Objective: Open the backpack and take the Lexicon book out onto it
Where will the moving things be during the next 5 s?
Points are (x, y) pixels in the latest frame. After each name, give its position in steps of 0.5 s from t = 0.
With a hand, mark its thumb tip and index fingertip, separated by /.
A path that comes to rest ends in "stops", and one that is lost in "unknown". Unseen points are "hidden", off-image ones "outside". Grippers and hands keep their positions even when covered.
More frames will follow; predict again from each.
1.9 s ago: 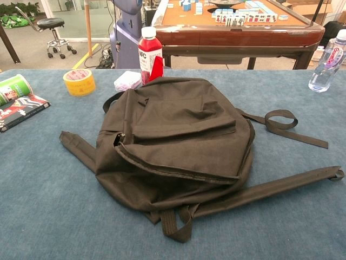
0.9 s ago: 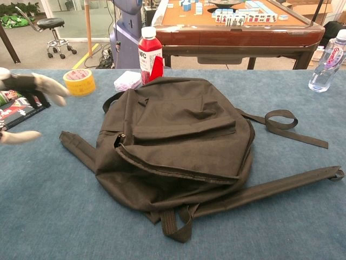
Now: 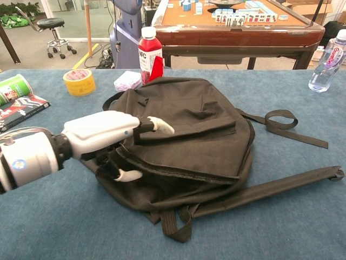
black backpack: (174, 145) (174, 145) (172, 168) (174, 178) (176, 163) (176, 157) (175, 160) (175, 165) (175, 163) (172, 162) (169, 161)
left robot hand: (142, 174)/(174, 133) (159, 155)/(172, 146) (165, 170)/(176, 162) (182, 119)/(191, 108) (165, 81)/(172, 73) (154, 67)/(160, 61) (154, 79)/(159, 71) (164, 89)/(169, 82) (159, 84)/(164, 79) (158, 86)/(163, 79) (156, 87)/(162, 80)
right robot hand: outside outside outside outside (305, 165)/(284, 145) (256, 168)/(240, 151) (220, 177)/(209, 164) (228, 193)/(214, 172) (200, 189)/(187, 167) (191, 188)/(179, 168) (184, 187)/(174, 168)

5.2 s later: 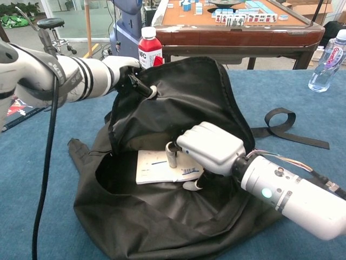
black backpack: (169, 160) (167, 155) (166, 153) (165, 151) (165, 150) (167, 155) (168, 172) stops
white and yellow Lexicon book: (170, 150) (169, 144) (169, 139) (172, 134) (196, 116) (289, 31) (289, 31) (231, 75) (195, 116) (195, 131) (195, 131)
left robot hand: (155, 87)/(161, 80) (152, 84)/(158, 77) (147, 82)/(152, 76) (142, 79)/(147, 73) (135, 79)/(141, 74) (129, 97)/(139, 87) (125, 123)/(149, 89) (96, 85)/(110, 59) (78, 92)/(90, 65) (54, 93)/(66, 61) (12, 89)/(23, 48)
right robot hand: (183, 186)/(173, 167) (180, 168)/(172, 157) (175, 153)/(169, 148) (179, 133)/(174, 129) (215, 74)/(206, 68) outside outside (253, 17)/(246, 15) (215, 59)/(207, 46) (229, 57)/(222, 0) outside

